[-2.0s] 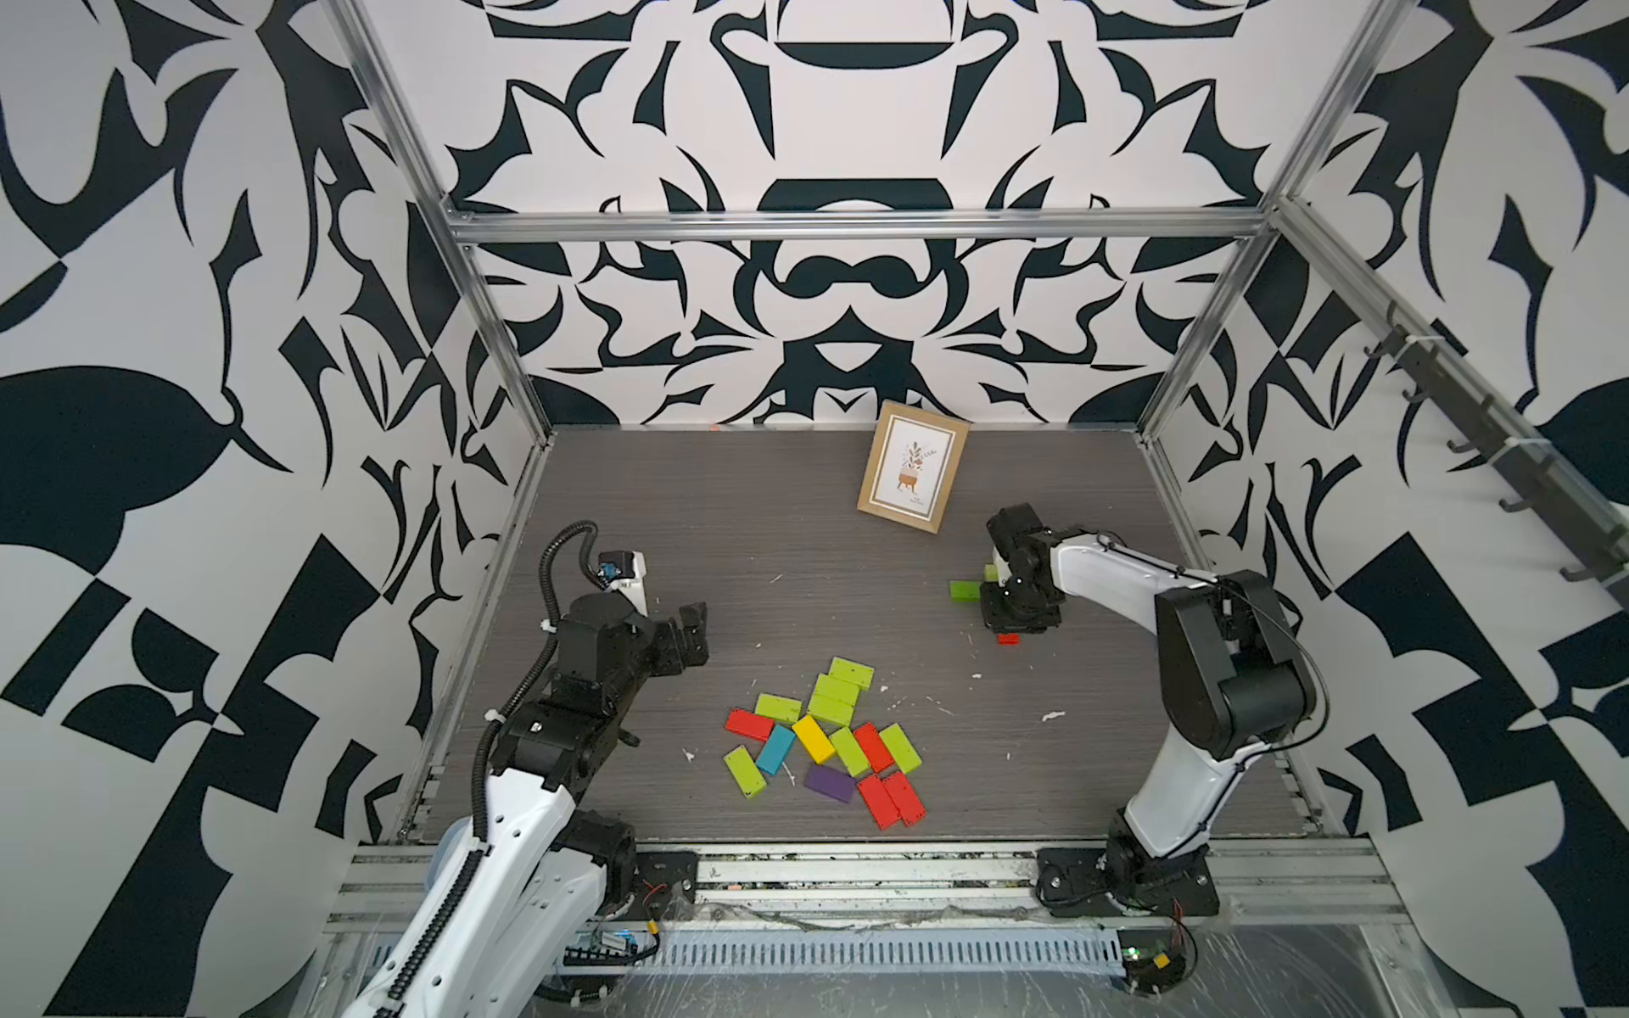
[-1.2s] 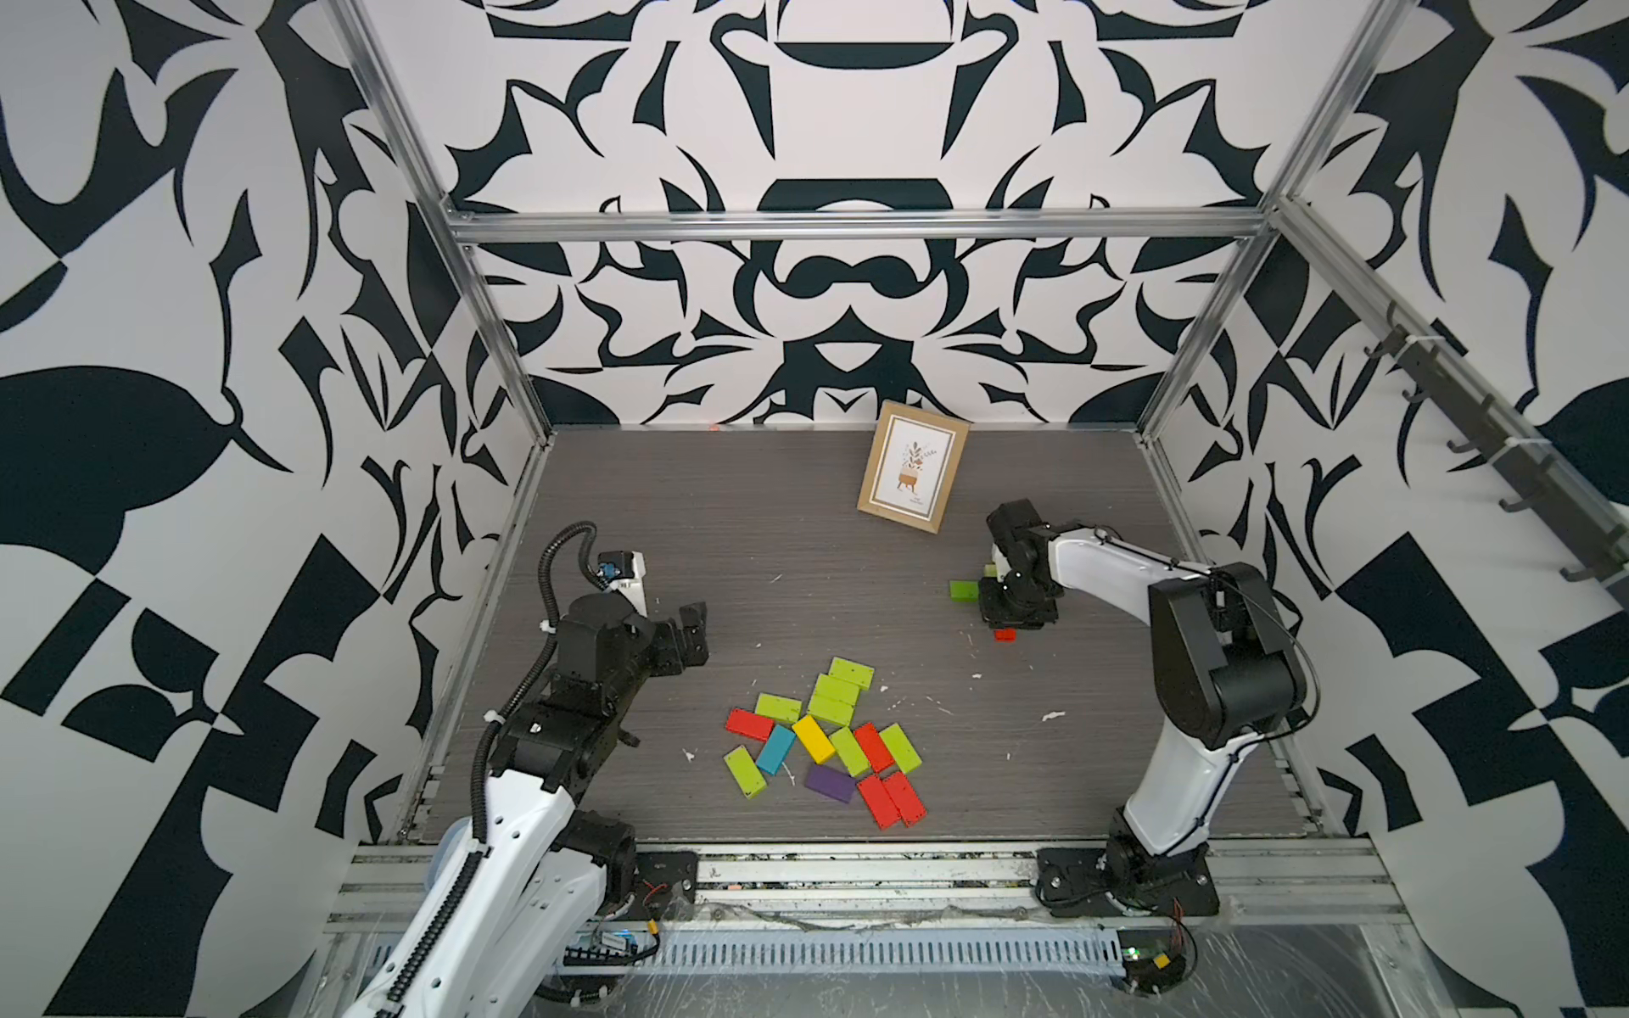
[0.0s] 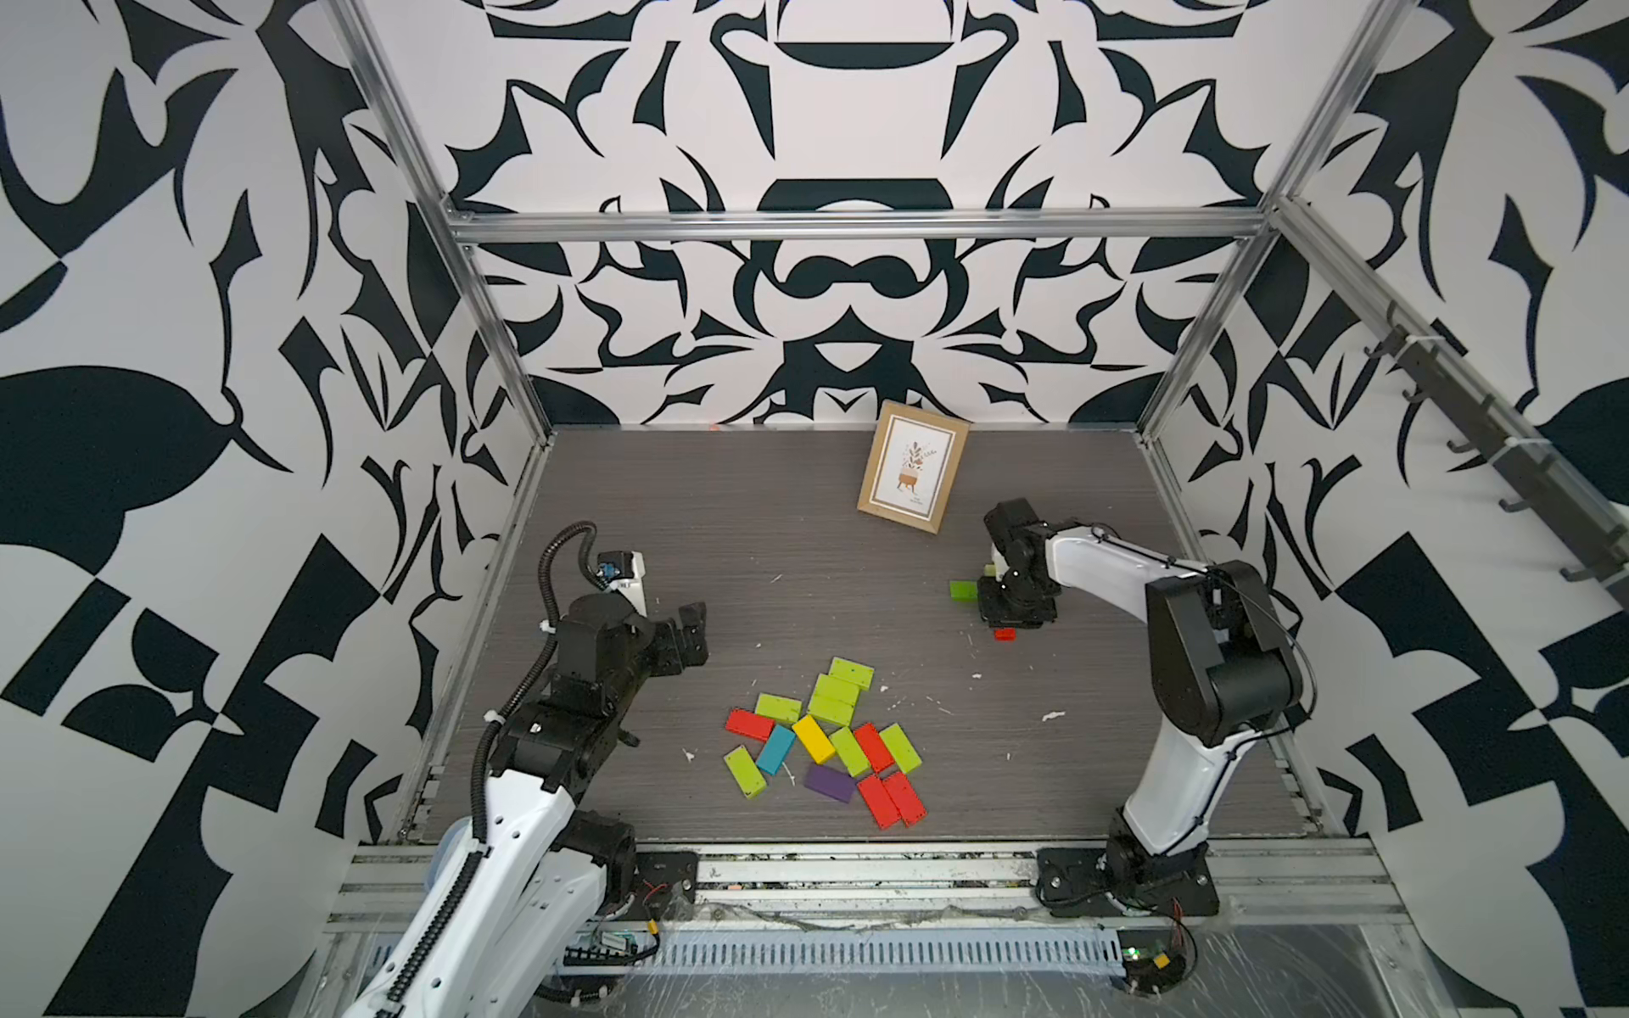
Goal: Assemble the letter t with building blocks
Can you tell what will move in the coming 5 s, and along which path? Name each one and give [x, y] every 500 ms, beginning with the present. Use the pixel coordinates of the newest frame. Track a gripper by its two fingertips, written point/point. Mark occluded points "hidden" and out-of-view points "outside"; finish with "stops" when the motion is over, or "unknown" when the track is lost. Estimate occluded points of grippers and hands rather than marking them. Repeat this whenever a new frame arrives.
robot's right gripper: [994, 623]/[1012, 624] [994, 619]/[1012, 619] [991, 618]/[1014, 618] [984, 618]/[1021, 619] [983, 597]/[1023, 597] [916, 692]/[949, 679] [891, 741]/[918, 726] [897, 757]/[921, 744] [897, 754]/[918, 742] [902, 737]/[931, 723] [893, 736]/[920, 723]

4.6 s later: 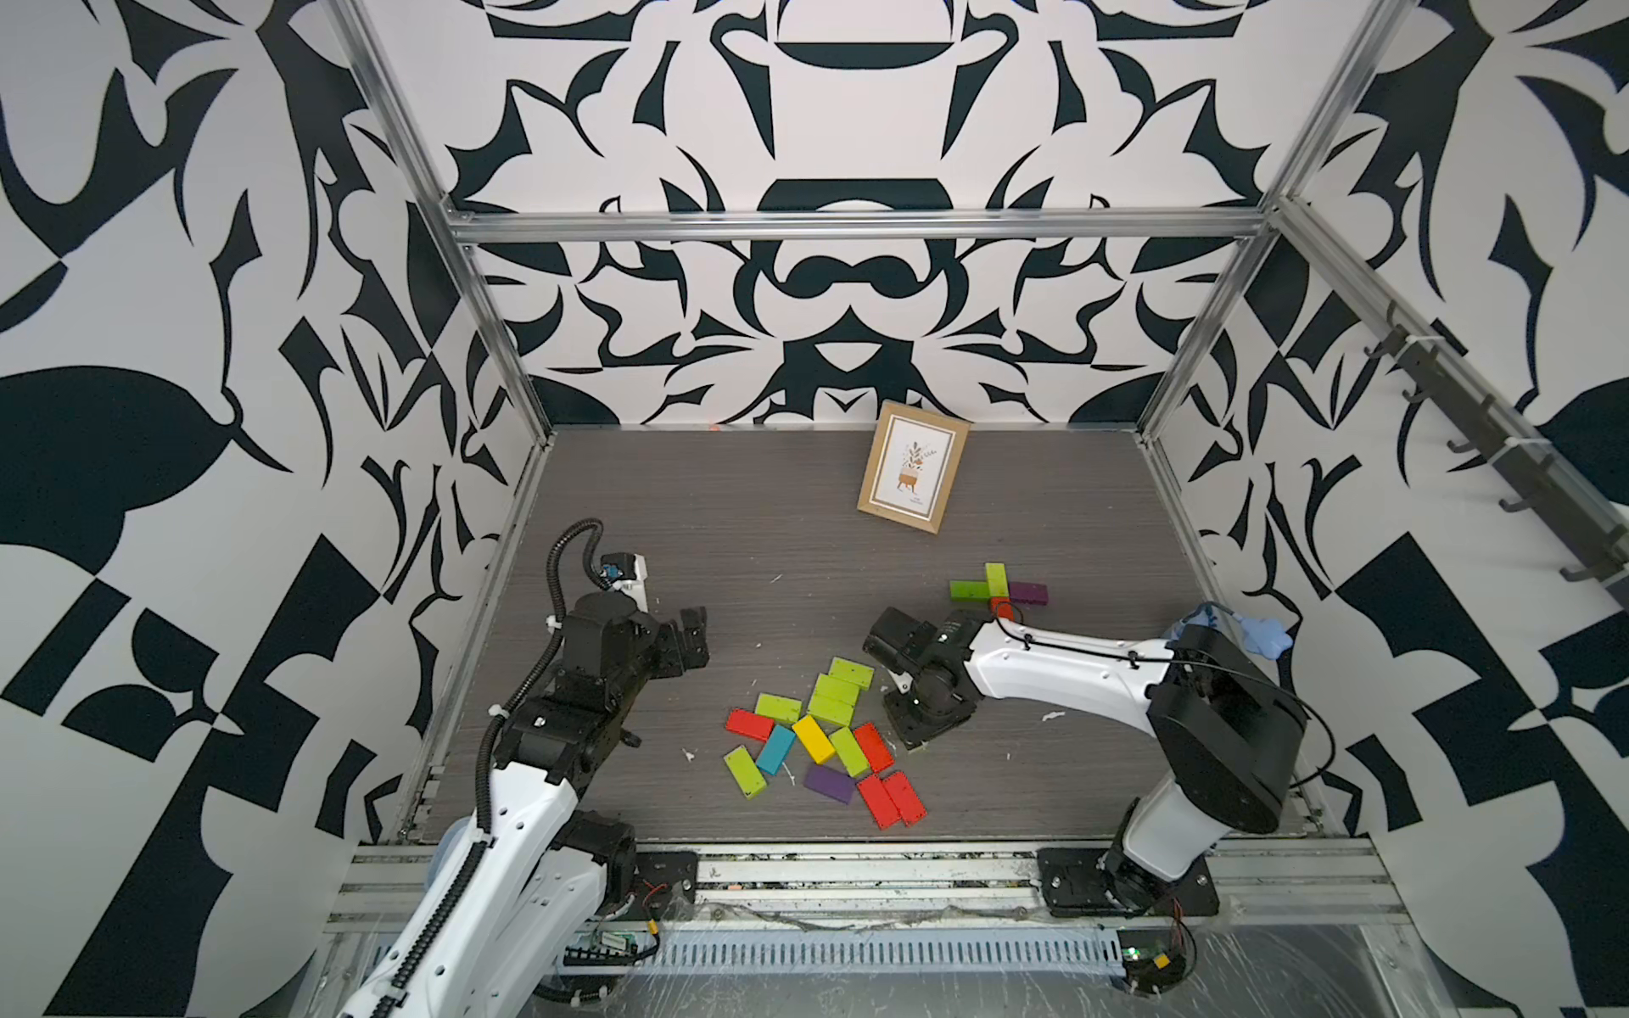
lime green block: hidden hidden hidden [987, 669] [1023, 667] [1016, 669] [1012, 664] stops
robot's right gripper: [902, 736]/[931, 721] [893, 738]/[919, 725] [903, 723]/[921, 716] [975, 669]/[995, 669] [1012, 667]/[1032, 667] [1005, 669]/[1025, 669] [999, 661]/[1019, 661] stops

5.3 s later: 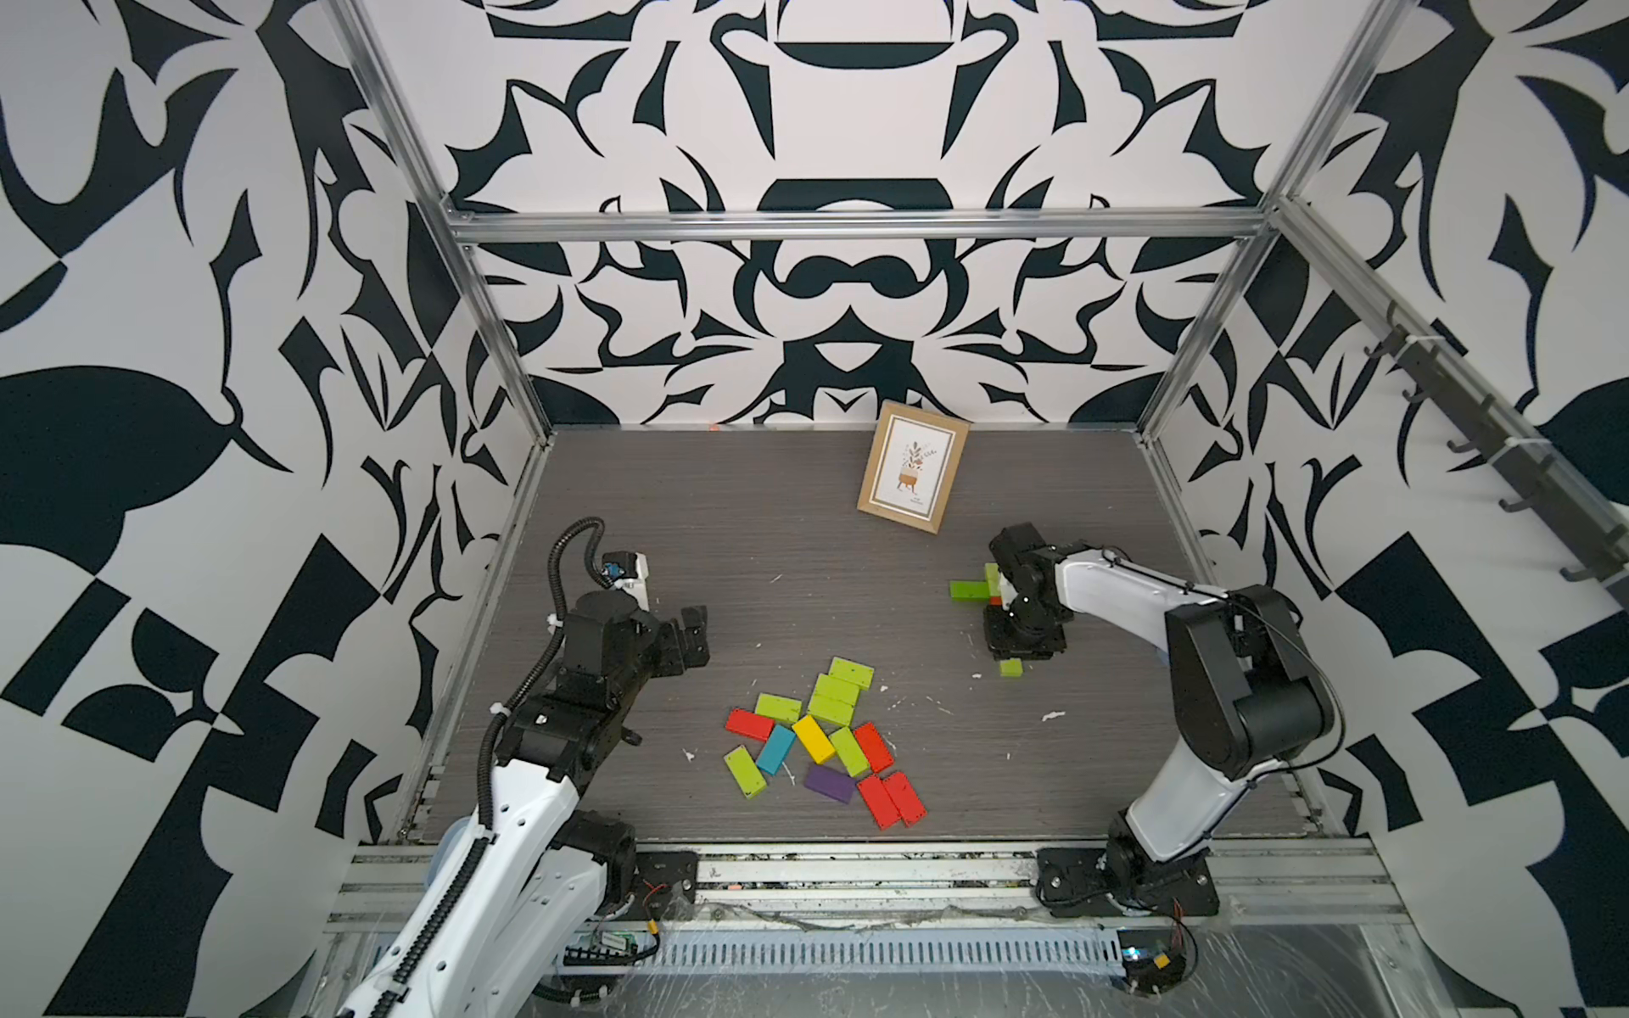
robot's right gripper: [997, 656]/[1018, 657] [994, 650]/[1018, 651] [988, 647]/[1023, 648] [982, 617]/[1029, 616] [925, 709]/[961, 691] [907, 793]/[937, 771] [898, 801]/[925, 781] [903, 786]/[931, 767] [894, 804]/[919, 785] [897, 799]/[918, 784] [904, 787]/[930, 769]

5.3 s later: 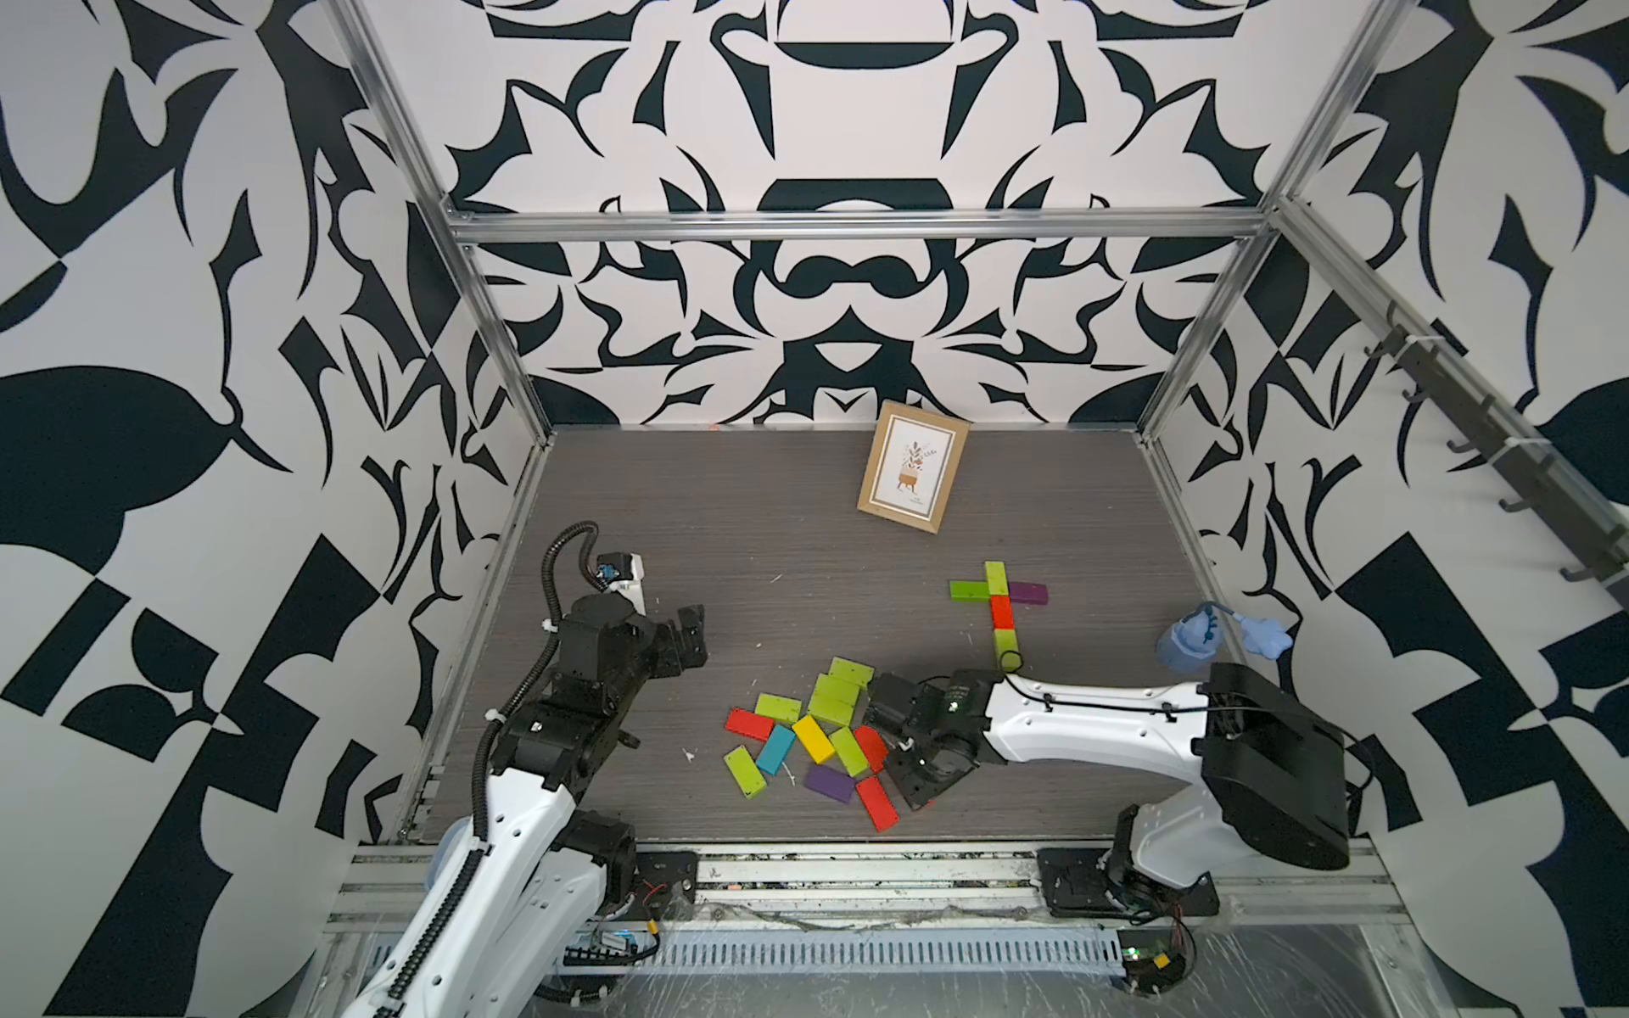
red block: hidden [916, 786] [921, 779] hidden [947, 634] hidden hidden hidden hidden hidden hidden
robot's right gripper: [902, 789]/[932, 768] [900, 793]/[930, 772] [912, 784]/[933, 768] [923, 757]/[941, 745] [938, 647]/[953, 632] [985, 593]/[991, 572] [1027, 613]/[1027, 592] [1037, 639]/[1034, 620] [1043, 651]/[1039, 632] [1047, 662]/[1043, 643] [1043, 665]/[1039, 646]

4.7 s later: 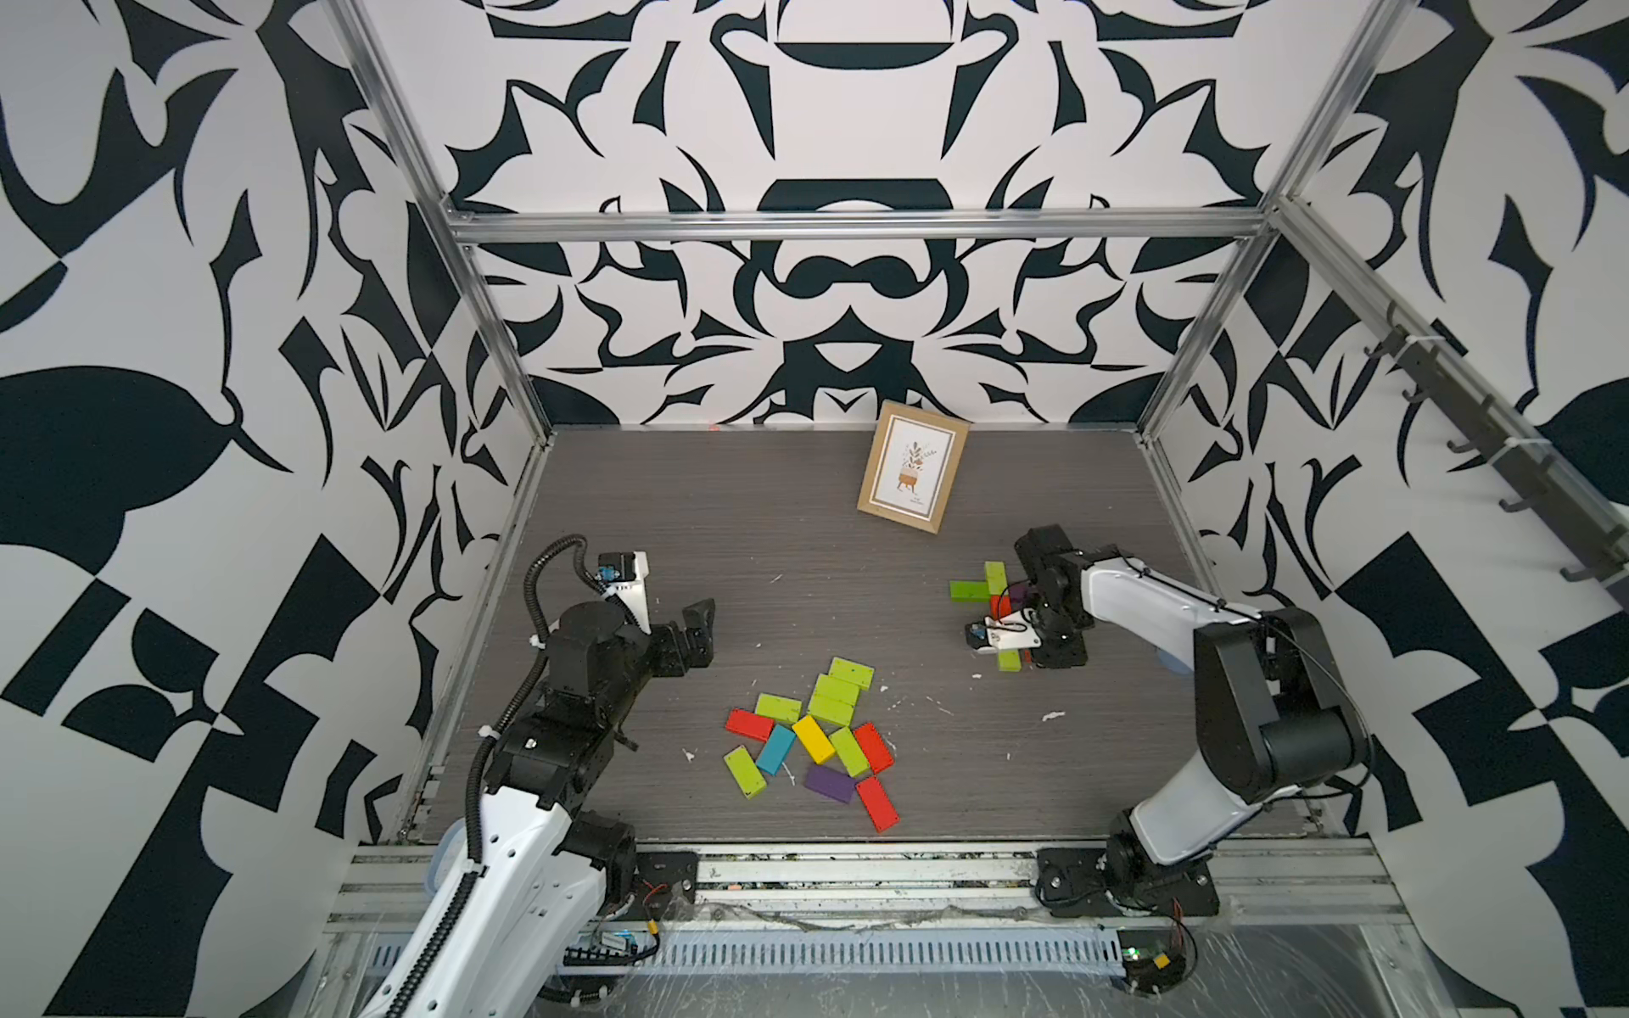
robot's right gripper: [1045, 662]/[1041, 643] [1044, 669]/[1040, 650] [1040, 673]/[1036, 654] [1038, 674]/[1034, 655] [1036, 675]/[1033, 655] [1036, 674]/[1033, 655] [1035, 677]/[1032, 653] [1033, 680]/[1029, 648] [1023, 654]/[1024, 617] [968, 624]/[990, 563] [921, 622]/[951, 588]

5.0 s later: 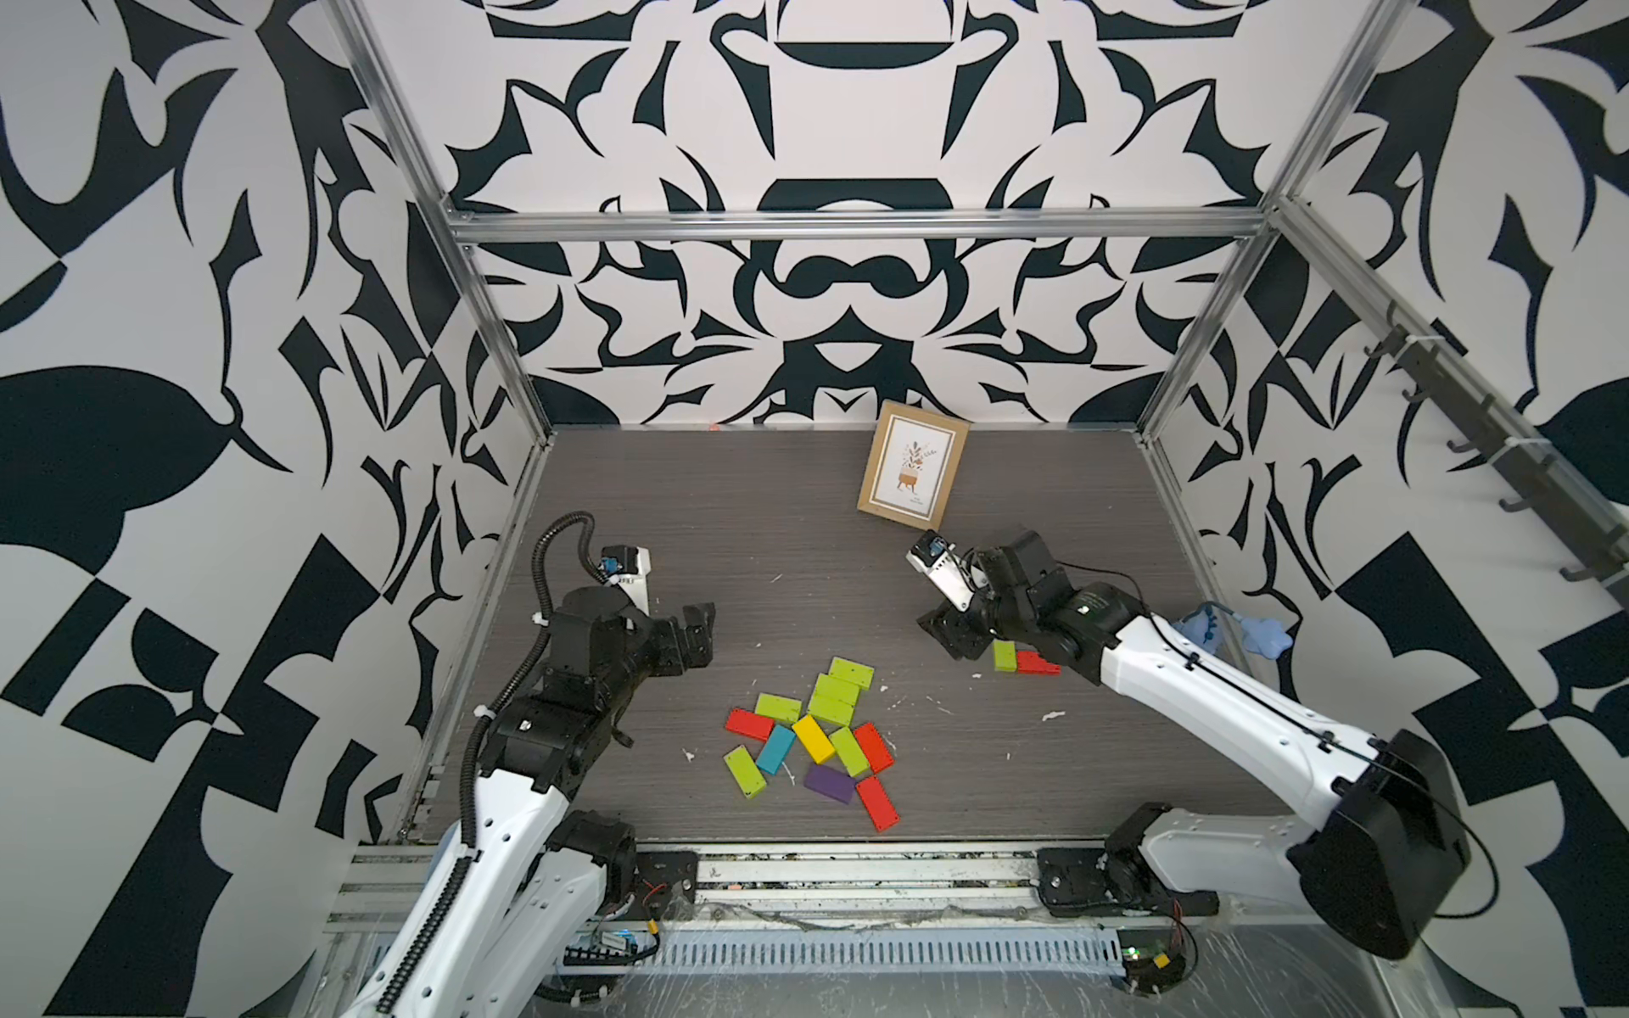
lime green block: [850, 672] [850, 672] [850, 672] hidden hidden hidden hidden hidden hidden hidden [872, 570]
robot's right gripper: [921, 622]/[951, 588] [869, 673]/[894, 640] [841, 672]/[860, 646] [835, 681]/[851, 655] [844, 671]/[859, 650] [867, 670]/[879, 657] [868, 613]/[884, 604] [862, 573]/[880, 568] [870, 566]/[888, 566] [862, 569]/[879, 569] [851, 573]/[886, 573]

